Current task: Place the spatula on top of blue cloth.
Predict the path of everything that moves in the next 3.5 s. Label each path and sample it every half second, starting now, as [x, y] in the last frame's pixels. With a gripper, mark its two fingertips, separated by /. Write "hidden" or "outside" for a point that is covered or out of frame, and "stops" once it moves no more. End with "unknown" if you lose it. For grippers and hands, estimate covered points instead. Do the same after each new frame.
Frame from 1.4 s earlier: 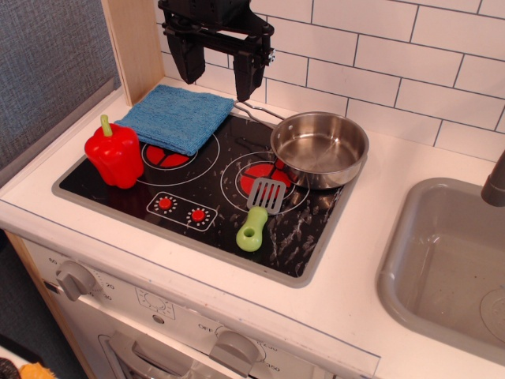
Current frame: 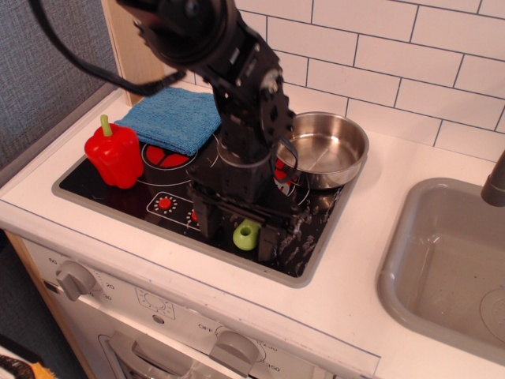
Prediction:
green-handled gray spatula: [258, 211] [257, 206] [248, 163] [179, 95] [159, 100] [162, 102] stops
black robot gripper: [209, 236]/[265, 260] [218, 234]/[261, 250] [215, 187]/[248, 197] [149, 112]/[173, 122] [129, 114]/[150, 124] [130, 94]/[159, 108] [132, 74]/[168, 92] [147, 71]/[189, 88]

